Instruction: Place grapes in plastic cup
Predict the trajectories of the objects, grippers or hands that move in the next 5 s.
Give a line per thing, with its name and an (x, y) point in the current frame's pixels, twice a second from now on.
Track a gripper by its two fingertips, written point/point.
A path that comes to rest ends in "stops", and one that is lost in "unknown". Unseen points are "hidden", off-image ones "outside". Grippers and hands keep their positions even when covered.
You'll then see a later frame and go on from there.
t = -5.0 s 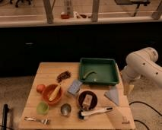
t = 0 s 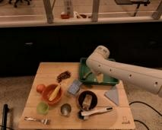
robot's right gripper: (100, 82)/(92, 67) (99, 80)/(90, 66) (98, 79)/(89, 65) (97, 78)/(87, 65) (96, 77)/(86, 65) (95, 76)/(85, 64) (94, 75)/(83, 64) (94, 75)/(82, 65) (94, 75)/(81, 65) (92, 74)/(79, 65) (87, 73)/(75, 63)

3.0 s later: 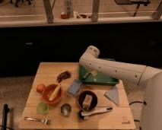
robot's right gripper: (94, 75)/(83, 64) (94, 75)/(82, 65) (94, 75)/(81, 65) (92, 74)/(79, 65) (87, 73)/(75, 63) (80, 74)/(67, 65) (76, 75)/(64, 66) (74, 76)/(61, 68) (71, 78)/(58, 71) (70, 79)/(58, 71) (71, 80)/(59, 72)

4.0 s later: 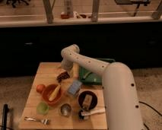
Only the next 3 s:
bunch of dark grapes: (63, 77) (63, 77) (63, 77) (63, 76) (63, 75) (64, 74) (64, 73)
robot's right gripper: (71, 78)/(58, 71) (70, 79)/(58, 71) (71, 80)/(59, 72) (68, 79)/(63, 75) (66, 77)/(65, 77) (66, 74)/(65, 74) (66, 72)/(65, 72)

